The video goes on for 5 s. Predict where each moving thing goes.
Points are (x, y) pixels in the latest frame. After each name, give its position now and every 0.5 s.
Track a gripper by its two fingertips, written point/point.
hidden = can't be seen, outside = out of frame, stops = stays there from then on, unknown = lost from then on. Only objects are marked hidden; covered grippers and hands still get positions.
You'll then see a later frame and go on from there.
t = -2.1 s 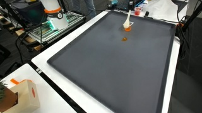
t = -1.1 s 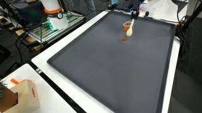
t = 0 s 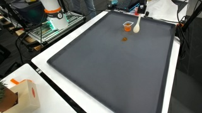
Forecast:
cream plastic spoon: (138, 25) (137, 18) (136, 13) (132, 10) (132, 9) (134, 8) (140, 10) (140, 10) hidden hidden hidden
gripper: (142, 13)/(142, 14) (141, 6)/(142, 6) (139, 1)/(139, 1) outside outside outside (141, 2)/(141, 0) (139, 5)/(139, 4) (132, 7)/(132, 5) (127, 11)/(128, 9) (126, 13)/(126, 11)

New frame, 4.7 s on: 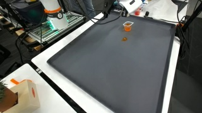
cream plastic spoon: hidden hidden (127, 17) (126, 19) (126, 22) (126, 20) (126, 13) (127, 7) (126, 5) stops
gripper: (127, 12)/(127, 11) (126, 14)/(126, 12) (127, 16)/(127, 14) (127, 19)/(128, 17) (125, 20)/(126, 18) (125, 16)/(126, 14) (127, 5)/(128, 3) outside outside stops

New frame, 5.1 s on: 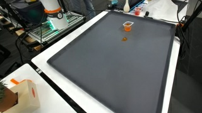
cream plastic spoon: (127, 4) (128, 9) (127, 16) (128, 21) (128, 23) (128, 23) (127, 23) (126, 23) stops
gripper: outside (128, 2)/(129, 0) (127, 11)/(128, 9) (128, 16)/(129, 14) (128, 19)/(129, 17) (129, 19)/(129, 18) (127, 20)/(128, 19) (125, 20)/(126, 18) stops

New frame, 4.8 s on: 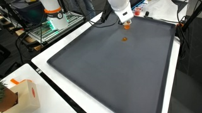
cream plastic spoon: (126, 23) hidden hidden hidden hidden hidden hidden hidden (129, 19) stops
clear cup of orange jelly: (127, 24) (127, 24) (128, 24) (128, 23) (129, 22) (129, 22) stops

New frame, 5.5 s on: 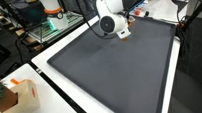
gripper: (126, 23)/(127, 22) (128, 19)/(128, 18) (130, 17)/(130, 15) (130, 17)/(130, 16) (129, 18)/(130, 16) (128, 19)/(129, 17) (127, 18)/(128, 17) (128, 17)/(128, 16) (128, 16)/(129, 14) (131, 11)/(132, 9) outside

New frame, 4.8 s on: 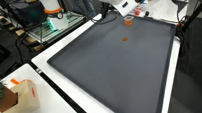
cream plastic spoon: hidden hidden hidden (120, 8) (119, 8) (118, 8) (118, 6) (121, 5) (124, 6) (126, 9) (128, 12)
gripper: (133, 4)/(134, 2) outside outside (118, 3)/(119, 1) (116, 2)/(117, 0) (117, 1)/outside (118, 0)/outside outside outside outside (133, 1)/(133, 2)

